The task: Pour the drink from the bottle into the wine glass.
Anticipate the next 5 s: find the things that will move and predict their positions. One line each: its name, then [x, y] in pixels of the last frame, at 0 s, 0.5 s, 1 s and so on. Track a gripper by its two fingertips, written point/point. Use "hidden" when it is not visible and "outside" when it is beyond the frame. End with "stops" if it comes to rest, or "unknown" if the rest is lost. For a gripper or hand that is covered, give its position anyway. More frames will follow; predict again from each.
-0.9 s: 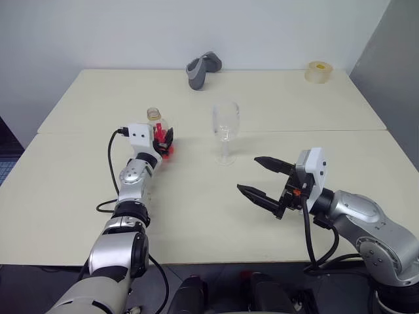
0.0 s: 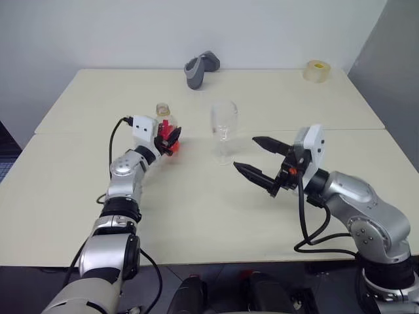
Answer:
clear plastic bottle of red drink: [168, 130] [178, 103] [191, 87] [185, 83] [183, 81] [182, 80] [181, 79] [180, 76] [179, 73] stops
left gripper: [181, 127]/[158, 120] [192, 105]/[171, 93] [198, 97]/[181, 77] [192, 96]/[179, 72] [183, 92]/[180, 67] [180, 90]/[180, 65] [177, 89]/[181, 64] [174, 86]/[181, 61] [172, 84]/[181, 58] [171, 82]/[181, 57] [170, 80]/[181, 56]
right gripper: [233, 163]/[252, 138] [230, 138]/[250, 115] [226, 126]/[246, 104] [223, 118]/[245, 96] stops

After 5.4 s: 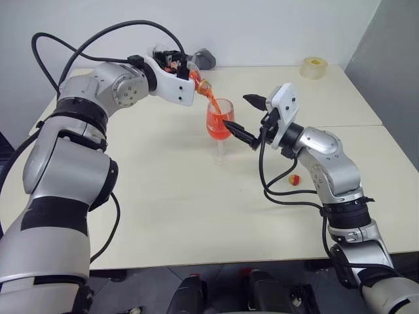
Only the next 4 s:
clear plastic bottle of red drink: [179, 69] [179, 70] [189, 69] [162, 73] [142, 110] [139, 132] [139, 136] [141, 137] [144, 137]
left gripper: [169, 78]/[182, 55] [169, 78]/[182, 55] [188, 80]/[180, 57] [174, 76]/[152, 66] [154, 106]/[131, 106] [151, 125]/[128, 127] [155, 134]/[124, 134] [159, 153]/[123, 152] [173, 175]/[137, 174]
right gripper: [223, 120]/[243, 96] [223, 120]/[243, 96] [223, 120]/[244, 96] [225, 133]/[245, 106] [226, 158]/[244, 131] [227, 164]/[244, 138] [228, 159]/[247, 134] [244, 162]/[266, 143] [281, 173]/[310, 164]

